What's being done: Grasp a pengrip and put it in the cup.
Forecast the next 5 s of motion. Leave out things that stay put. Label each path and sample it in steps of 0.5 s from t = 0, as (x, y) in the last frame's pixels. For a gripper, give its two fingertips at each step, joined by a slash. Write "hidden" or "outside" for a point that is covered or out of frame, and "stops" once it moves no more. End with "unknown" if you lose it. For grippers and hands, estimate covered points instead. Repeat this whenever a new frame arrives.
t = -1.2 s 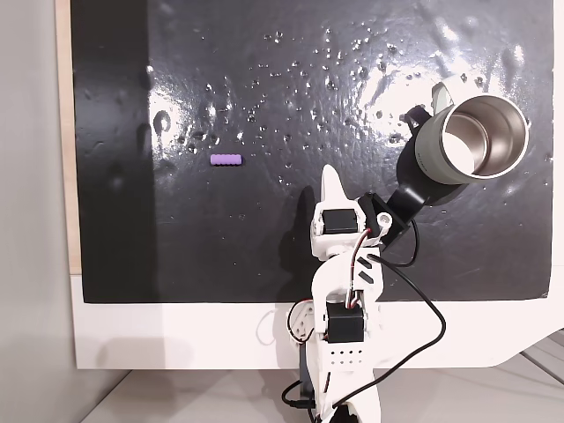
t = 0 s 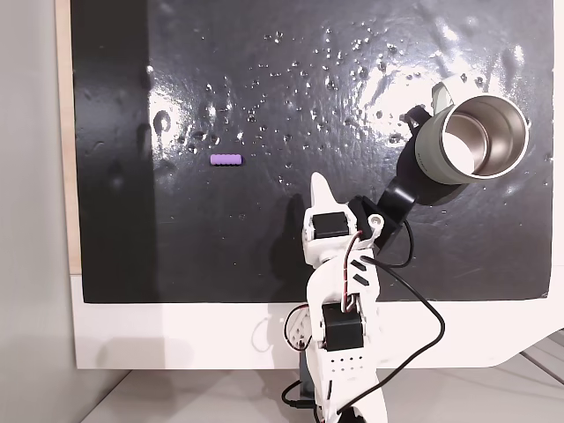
purple pen grip: (226, 160) (226, 160) (226, 160) (226, 160) hidden hidden hidden hidden hidden hidden (363, 125)
gripper: (323, 177)/(323, 177) (295, 177)/(295, 177) (255, 172)/(255, 168) (236, 181)/(230, 144) (226, 161)/(223, 126) (232, 170)/(230, 139) (230, 164)/(229, 144) (230, 164)/(230, 163) (219, 149)/(219, 148) (261, 117)/(261, 115) (381, 127)/(381, 126)

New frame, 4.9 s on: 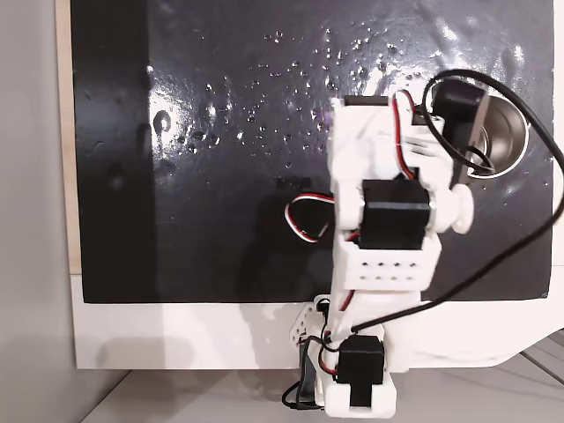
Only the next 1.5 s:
purple pen grip: (345, 120) (439, 146) (483, 164) (478, 151)
gripper: (353, 122)/(354, 120) (457, 151)/(457, 150) (491, 167)/(492, 166) (497, 169)/(526, 100)

